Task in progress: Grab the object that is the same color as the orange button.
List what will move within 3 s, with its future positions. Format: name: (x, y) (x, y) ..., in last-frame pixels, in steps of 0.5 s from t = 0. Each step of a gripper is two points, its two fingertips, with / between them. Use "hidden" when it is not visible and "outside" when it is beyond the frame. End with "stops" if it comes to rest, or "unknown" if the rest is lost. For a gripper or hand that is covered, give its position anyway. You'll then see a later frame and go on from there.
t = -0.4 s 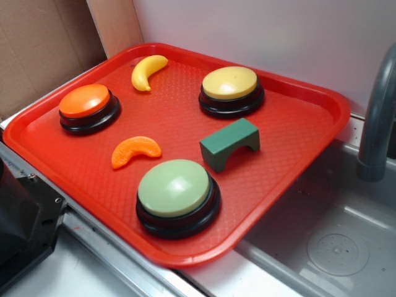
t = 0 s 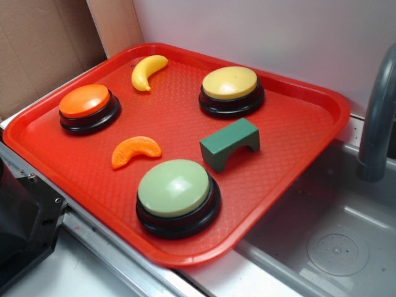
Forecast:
orange fruit slice: (136, 151) (136, 151) (136, 151) (135, 150) (134, 147) (120, 132) (107, 117)
robot's right gripper: outside (57, 51)/(81, 72) (110, 108)/(129, 138) (120, 131)/(138, 161) (127, 142)/(140, 168) (134, 152)/(142, 168) (102, 137)/(117, 151)

